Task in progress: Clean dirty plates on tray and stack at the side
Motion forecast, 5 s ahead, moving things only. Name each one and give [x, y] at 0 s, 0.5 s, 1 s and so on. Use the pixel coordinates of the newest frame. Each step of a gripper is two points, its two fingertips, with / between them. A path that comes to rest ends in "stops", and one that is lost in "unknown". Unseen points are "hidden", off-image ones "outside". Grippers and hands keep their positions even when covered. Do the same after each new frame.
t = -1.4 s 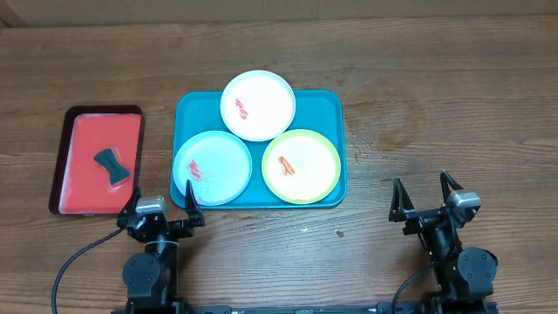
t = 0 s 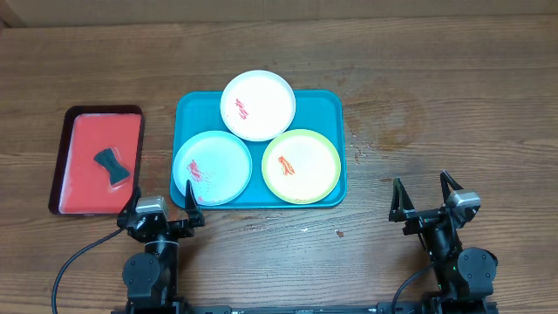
robot's left gripper: [139, 188]/[186, 181] [139, 187]/[185, 180] [132, 171]/[189, 179] [118, 118]/[177, 121] [87, 108]/[138, 87] [61, 148]/[94, 111] [94, 169]/[124, 140] [100, 178]/[123, 156] [113, 171]/[121, 163] [99, 167]/[105, 161] [100, 186]/[128, 157]

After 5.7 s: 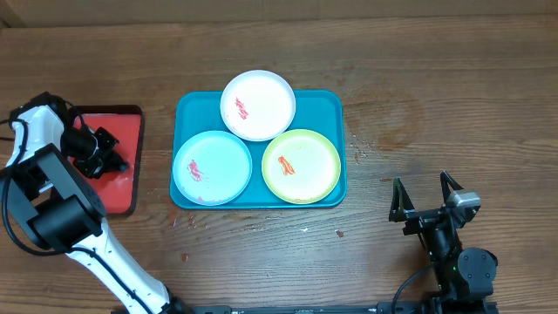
green and pink sponge: [109, 163] [111, 160] [106, 160] [76, 129] [68, 126] [68, 128] [79, 127] [83, 105] [167, 108] [219, 155] [217, 162]
robot's left gripper: [126, 166]/[127, 165] [107, 173]/[127, 146] [113, 163]/[113, 163] [77, 128]/[78, 128] [92, 142]/[92, 142] [79, 136]/[80, 136] [55, 122]/[55, 122] [71, 124]/[71, 124] [168, 107]/[168, 107] [219, 154]/[222, 153] [191, 123]/[215, 114]

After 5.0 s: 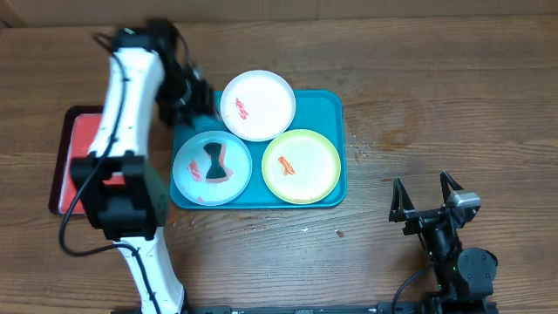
robot's left gripper: [191, 123]/[215, 114] [135, 96]/[173, 72] [136, 98]/[173, 73] [136, 101]/[174, 77] [136, 102]/[174, 77] [136, 103]/[174, 78] [136, 103]/[174, 78] [136, 103]/[174, 78] [137, 103]/[175, 79] [169, 109]/[190, 99] [195, 158]/[213, 150]
robot's right gripper: [397, 179]/[441, 172] [414, 180]/[468, 163] [434, 196]/[507, 166] [372, 118]/[398, 69] [283, 99]/[320, 99] [250, 116]/[267, 113] [244, 145]/[261, 141] [238, 153]/[254, 149] [240, 159]/[256, 153] [239, 159]/[253, 153] [245, 154]/[255, 151]

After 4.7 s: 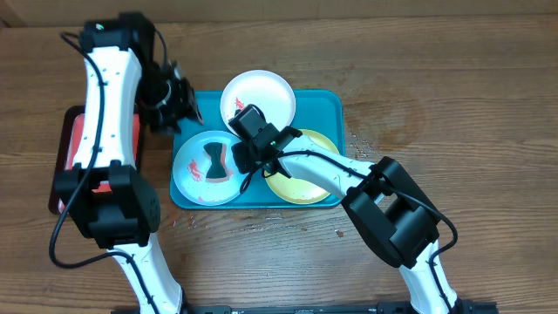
green and pink sponge: [217, 162] [217, 162] [208, 167] [198, 170] [184, 166] [185, 160] [197, 152] [214, 155] [162, 144] [77, 133] [79, 137]
light blue plate: [212, 167] [212, 167] [211, 167] [211, 167] [210, 165] [210, 160] [211, 159] [211, 167] [212, 155] [208, 87] [204, 88]
robot's left gripper: [181, 132]/[201, 124] [203, 163]/[214, 158] [207, 168]/[216, 164] [194, 178]/[194, 178] [180, 171]/[180, 171] [178, 163]/[178, 163] [203, 152]/[204, 152] [222, 161]/[222, 161] [164, 135]/[165, 135] [74, 135]/[74, 135] [79, 138]/[79, 138]
robot's right gripper: [242, 157]/[252, 153] [245, 154]/[255, 151] [245, 156]/[253, 153] [249, 159]/[252, 158] [249, 159]/[252, 158] [247, 159]/[251, 158] [249, 158]/[251, 157] [249, 158]/[250, 158] [248, 149]/[249, 149] [246, 71]/[246, 71] [221, 73]/[221, 73]

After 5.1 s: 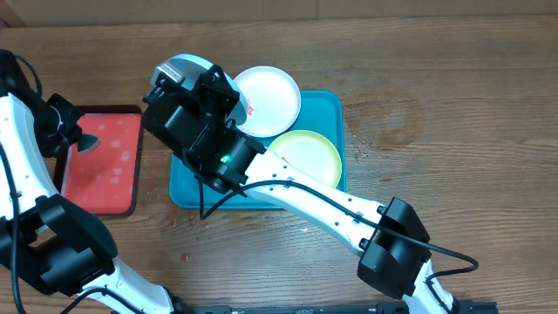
green and pink sponge: [80, 137] [80, 137] [82, 136] [85, 135] [86, 134] [96, 129] [107, 123] stops
light blue plate: [204, 92] [195, 73] [318, 72] [394, 88] [389, 92] stops
white plate: [263, 101] [263, 101] [263, 101] [263, 101] [263, 101] [263, 101] [263, 101] [263, 101] [249, 110] [235, 125] [231, 130]
robot's left gripper: [79, 138]/[79, 138] [79, 138]/[79, 138] [82, 138]/[82, 137] [85, 136]/[85, 136] [87, 135]/[87, 135] [94, 130]/[94, 130] [107, 123]/[107, 123] stops
robot's right gripper: [222, 73]/[222, 72] [233, 60]/[233, 60] [380, 60]/[380, 60] [426, 101]/[426, 101] [413, 102]/[422, 108] [355, 48]/[380, 53] [294, 99]/[308, 96] [288, 92]/[301, 90] [286, 95]/[286, 95] [258, 116]/[266, 114] [261, 112]/[271, 109]

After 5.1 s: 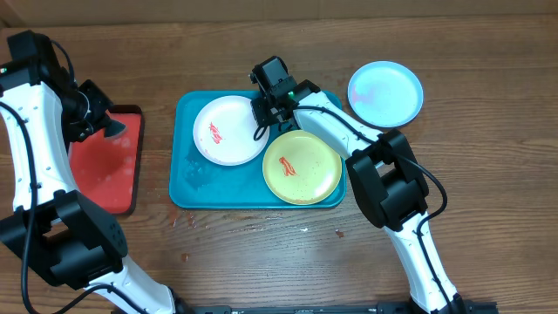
green and pink sponge: [108, 122] [139, 111] [231, 123] [224, 126] [222, 122] [220, 118] [199, 120] [197, 119] [225, 120] [155, 113] [107, 122]
white plate: [231, 130] [222, 126] [221, 126] [221, 127] [220, 128] [219, 129] [218, 130] [216, 130] [217, 130] [224, 130] [208, 84]
robot's left gripper: [107, 123]/[107, 123] [141, 108]/[141, 108] [234, 122]/[234, 122] [220, 125]/[220, 125] [189, 120]/[189, 120] [225, 115]/[225, 115] [196, 123]/[196, 123] [197, 122]/[198, 121] [224, 124]/[224, 124] [149, 114]/[149, 114] [99, 125]/[100, 125]
robot's right gripper: [261, 113]/[269, 110] [259, 119]/[259, 119] [258, 123]/[258, 123] [258, 124]/[258, 124] [257, 124]/[257, 124] [257, 125]/[257, 125] [257, 125]/[257, 125] [255, 126]/[255, 126] [256, 126]/[256, 126] [258, 122]/[258, 122] [244, 68]/[244, 68]

